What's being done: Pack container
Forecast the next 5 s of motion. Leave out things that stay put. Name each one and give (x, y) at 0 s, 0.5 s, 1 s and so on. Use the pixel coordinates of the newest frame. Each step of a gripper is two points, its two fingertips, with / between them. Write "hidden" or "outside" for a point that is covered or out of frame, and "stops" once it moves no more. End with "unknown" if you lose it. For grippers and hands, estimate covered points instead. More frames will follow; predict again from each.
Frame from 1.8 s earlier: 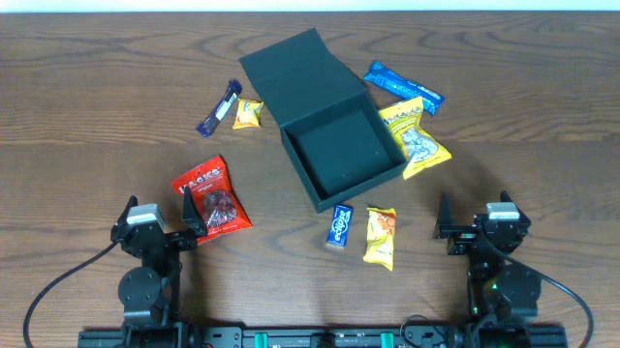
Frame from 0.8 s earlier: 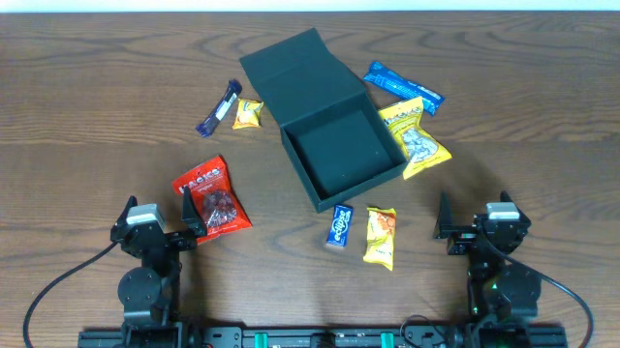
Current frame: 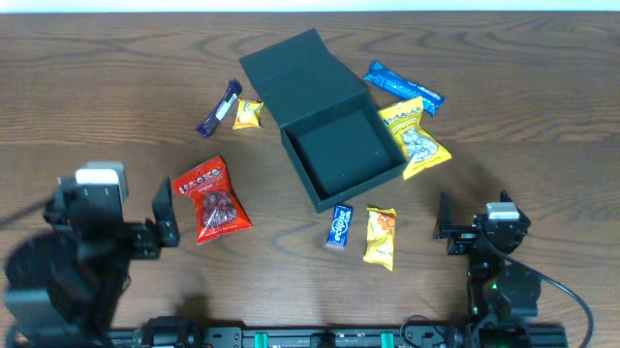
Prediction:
red Hacks candy bag: (212, 199) (212, 199) (212, 199) (212, 199) (212, 199) (212, 199) (213, 199) (216, 199) (232, 197) (236, 203) (238, 206)
robot's left gripper: (96, 179)/(165, 179) (72, 191)/(153, 197) (72, 194)/(148, 182) (104, 174)/(162, 150) (156, 195)/(201, 174) (171, 219)/(205, 193) (185, 222)/(217, 198) (193, 208)/(222, 185) (216, 192)/(238, 174) (221, 199)/(241, 187) (231, 201)/(232, 200)

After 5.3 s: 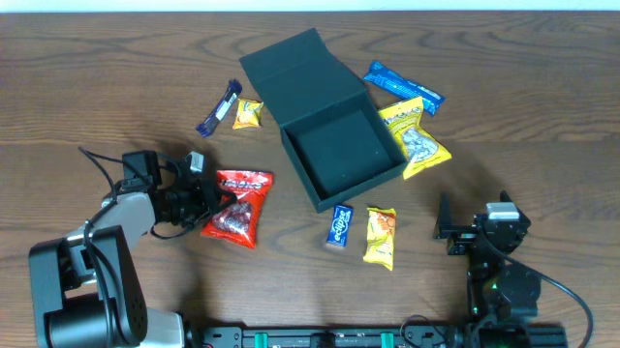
red Hacks candy bag: (238, 207) (229, 198) (246, 165) (293, 142) (307, 147) (319, 152) (325, 156) (316, 156) (299, 155) stops
dark green box with hinged lid: (324, 120) (324, 120) (324, 120) (324, 120) (324, 120) (323, 120) (323, 120) (318, 121) (310, 119) stops
robot's left gripper: (233, 201)/(234, 200) (225, 188)/(226, 188) (243, 153)/(244, 152) (288, 133)/(290, 131) (313, 135)/(314, 134) (315, 147)/(319, 136) (303, 159)/(312, 139) (287, 155)/(299, 137) (277, 134)/(295, 118) (276, 136)/(304, 127) (315, 144)/(344, 144)

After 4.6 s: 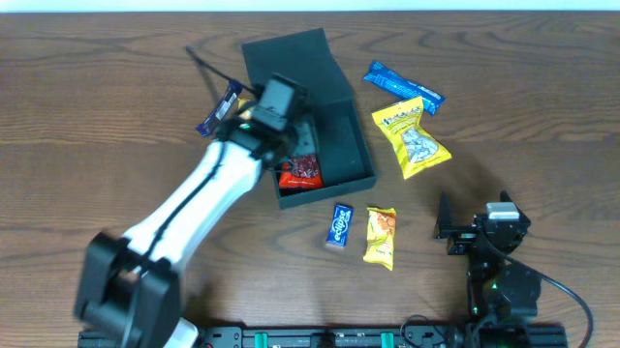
red Hacks candy bag: (299, 155) (298, 155) (300, 155) (302, 155) (304, 159) (306, 164) (306, 166) (304, 166) (302, 165) (301, 165) (301, 160)
dark green box with hinged lid: (310, 119) (310, 119) (312, 119) (315, 119) (320, 122) (325, 125) (327, 126) (325, 126) (323, 126) stops
robot's left gripper: (286, 144)/(315, 138) (322, 149)/(350, 150) (337, 149)/(365, 151) (350, 160)/(378, 165) (344, 174)/(371, 181) (322, 172)/(352, 182) (282, 128)/(318, 130) (298, 114)/(335, 117) (304, 125)/(342, 126) (307, 133)/(343, 131) (307, 121)/(343, 122)

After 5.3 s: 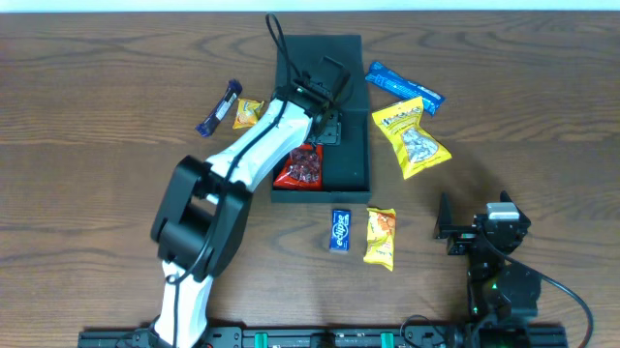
robot's left gripper: (296, 130)/(327, 132) (297, 140)/(327, 144) (295, 153)/(325, 158) (290, 156)/(318, 161) (287, 122)/(324, 128) (205, 141)/(263, 148) (151, 183)/(217, 185) (131, 225)/(193, 219) (173, 205)/(228, 198) stops
robot's right gripper: (445, 194)/(500, 193) (445, 194)/(500, 193) (445, 194)/(500, 193) (445, 194)/(500, 193) (445, 194)/(500, 193) (445, 194)/(500, 193) (445, 194)/(500, 193) (433, 196)/(487, 190) (456, 206)/(515, 204) (442, 198)/(495, 197) (431, 134)/(486, 137)

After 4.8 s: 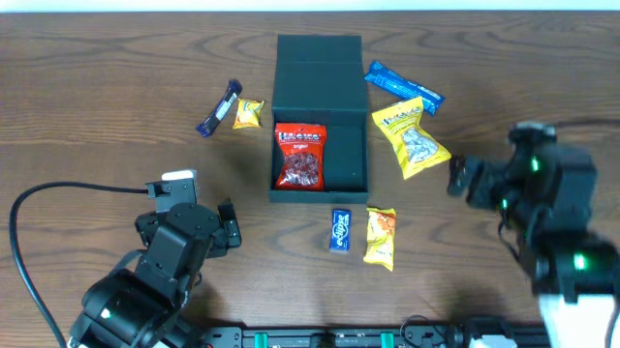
yellow Hacks candy bag: (412, 138) (412, 138) (412, 138) (412, 138) (412, 138) (413, 132) (415, 134) (406, 129) (393, 130) (372, 140) (351, 150)
robot's right gripper: (453, 152)/(507, 163) (406, 131)/(459, 125) (413, 124)/(462, 117) (406, 130)/(449, 114) (397, 149)/(431, 133) (409, 138)/(417, 135) (413, 138)/(419, 136) (402, 138)/(408, 136) (370, 136)/(379, 134) (344, 133)/(351, 133) (334, 156)/(334, 156)

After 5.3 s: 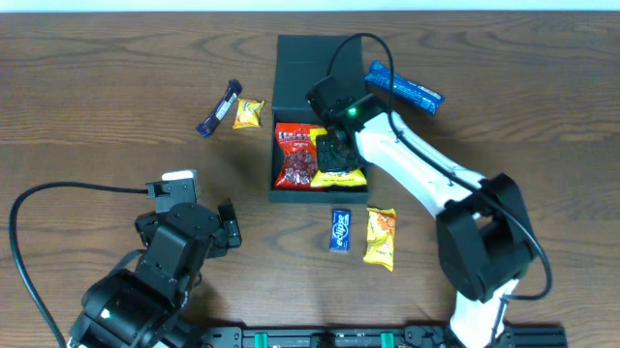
robot's right gripper: (339, 162)/(339, 162) (340, 159)/(340, 159) (350, 157)/(350, 157) (324, 159)/(324, 159) (291, 159)/(291, 159) (284, 149)/(284, 149) (282, 145)/(282, 145) (274, 145)/(274, 145) (300, 144)/(300, 144) (318, 123)/(318, 123) (324, 110)/(324, 110)

